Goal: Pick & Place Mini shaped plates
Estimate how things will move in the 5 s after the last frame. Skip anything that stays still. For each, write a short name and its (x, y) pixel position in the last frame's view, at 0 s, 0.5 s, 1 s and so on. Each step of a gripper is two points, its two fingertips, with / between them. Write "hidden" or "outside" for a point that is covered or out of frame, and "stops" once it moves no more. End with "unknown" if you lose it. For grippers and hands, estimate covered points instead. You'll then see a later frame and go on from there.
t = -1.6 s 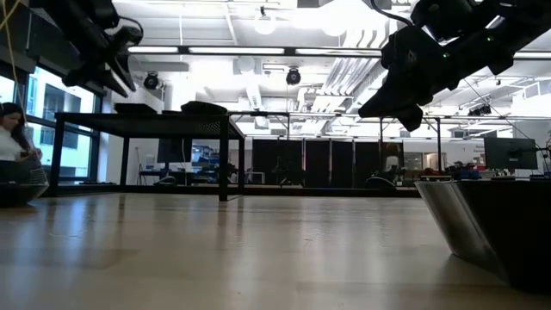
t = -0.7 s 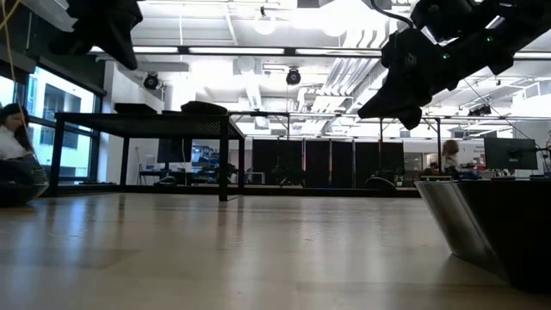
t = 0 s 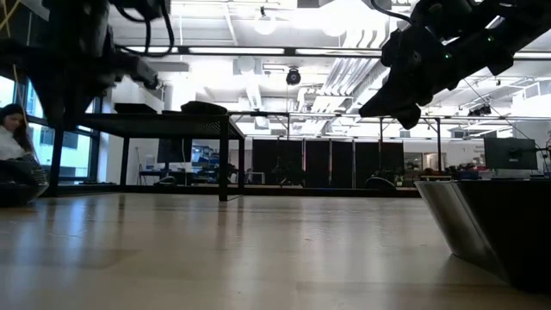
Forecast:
round metal dish: (9, 195) (13, 191) (18, 187) (93, 177) (99, 192) (98, 199) (98, 199) (98, 199) (109, 176) (120, 154) (164, 77)
robot's left gripper: (58, 128)/(71, 129) (15, 181)/(37, 186) (29, 191)/(30, 192) (110, 154)/(110, 154) (100, 172)/(108, 170) (118, 132)/(130, 128) (68, 181)/(86, 177) (53, 185)/(83, 179) (56, 195)/(81, 190) (74, 183)/(75, 183) (140, 70)/(140, 70)

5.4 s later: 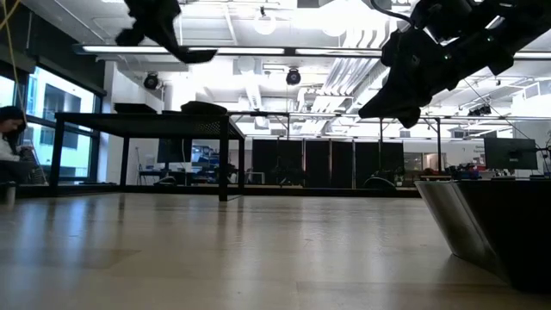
round metal dish: (195, 56) (205, 100) (203, 108) stops
angular metal dish: (504, 229) (504, 229) (504, 229) (504, 229) (504, 229) (504, 229) (506, 229) (512, 228) (513, 231) (515, 233) (499, 235)
robot's left gripper: (176, 54)/(176, 54) (189, 98)/(189, 98) (188, 104)/(190, 102) (190, 81)/(191, 79) (252, 18)/(252, 18) (242, 18)/(242, 18) (228, 41)/(228, 41) (215, 64)/(215, 64) (177, 65)/(177, 65) (159, 72)/(159, 72) (160, 77)/(160, 77)
robot's right gripper: (358, 115)/(358, 115) (358, 115)/(358, 115) (359, 116)/(359, 116) (360, 114)/(360, 114) (376, 113)/(376, 113) (470, 93)/(468, 96) (509, 143)/(485, 158) (490, 186)/(488, 187) (394, 78)/(394, 79) (512, 143)/(488, 163) (520, 206)/(517, 207)

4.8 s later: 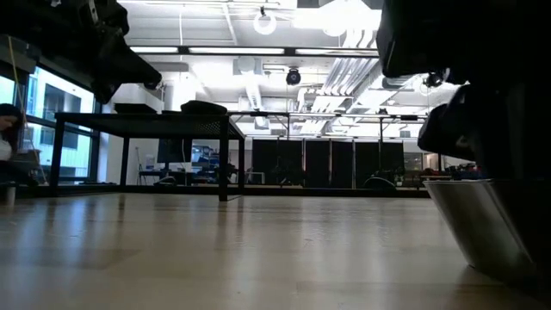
angular metal dish: (515, 233) (481, 237) (472, 239) (472, 239) (453, 177) (265, 130) (156, 172) (134, 193) (133, 194) (133, 194) (137, 195)
robot's left gripper: (160, 77)/(160, 77) (160, 77)/(160, 77) (159, 77)/(159, 77) (156, 85)/(156, 85) (156, 85)/(156, 85) (156, 85)/(156, 85) (153, 91)/(153, 91) (135, 116)/(135, 116) (130, 152)/(132, 149) (136, 187)/(141, 184) (160, 151)/(160, 150)
robot's right gripper: (540, 202)/(512, 215) (433, 146)/(433, 147) (475, 65)/(462, 106) (499, 211)/(479, 233) (466, 193)/(465, 194) (310, 132)/(310, 132) (189, 168)/(190, 168) (187, 108)/(197, 118) (250, 96)/(251, 98) (309, 84)/(309, 85) (318, 86)/(318, 87)

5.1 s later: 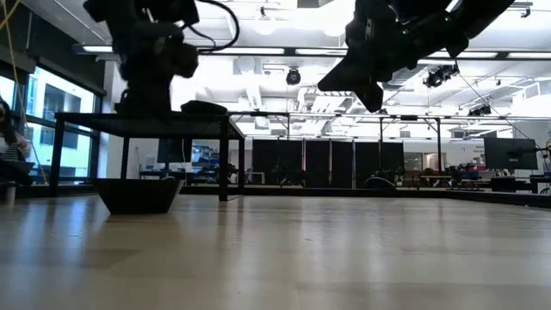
angular metal dish: (139, 195) (138, 195) (148, 173) (191, 82) (184, 90) (178, 103) (178, 108) stops
robot's left gripper: (167, 128)/(167, 128) (143, 174)/(143, 169) (139, 193)/(139, 193) (191, 75)/(191, 75) (176, 84)/(176, 84) (170, 103)/(170, 103) (171, 105)/(175, 103) (174, 103)/(174, 102) (171, 104)/(174, 103) (176, 107)/(180, 104) (178, 102)/(178, 102)

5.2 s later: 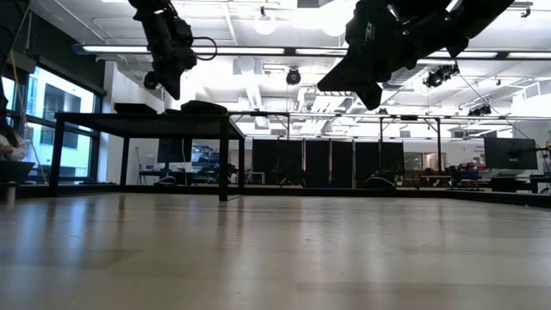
robot's left gripper: (178, 99)/(178, 99) (195, 86)/(195, 86) (252, 37)/(252, 37) (249, 43)/(249, 43) (246, 49)/(246, 48) (246, 51)/(246, 51) (219, 49)/(219, 49) (168, 50)/(168, 50) (148, 76)/(148, 76) (152, 76)/(152, 76) (152, 81)/(152, 81)
robot's right gripper: (318, 87)/(318, 87) (318, 87)/(318, 87) (324, 60)/(324, 61) (358, 58)/(358, 58) (387, 63)/(387, 63) (395, 57)/(395, 57) (420, 57)/(420, 57) (422, 64)/(422, 64) (422, 64)/(422, 65) (420, 76)/(420, 76) (420, 77)/(420, 77)

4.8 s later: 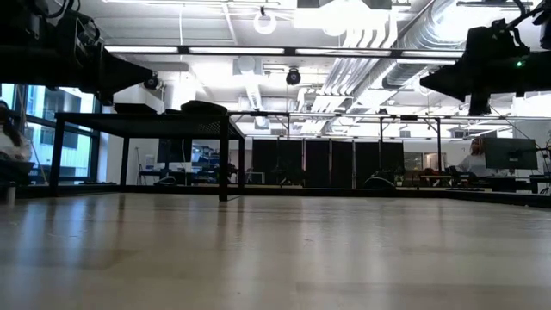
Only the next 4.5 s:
robot's left gripper: (152, 81)/(152, 81) (152, 81)/(152, 81) (152, 81)/(152, 81) (149, 79)/(149, 79) (151, 94)/(151, 93) stops
robot's right gripper: (421, 81)/(421, 82) (421, 91)/(421, 91) (419, 79)/(419, 79) (419, 94)/(419, 94) stops

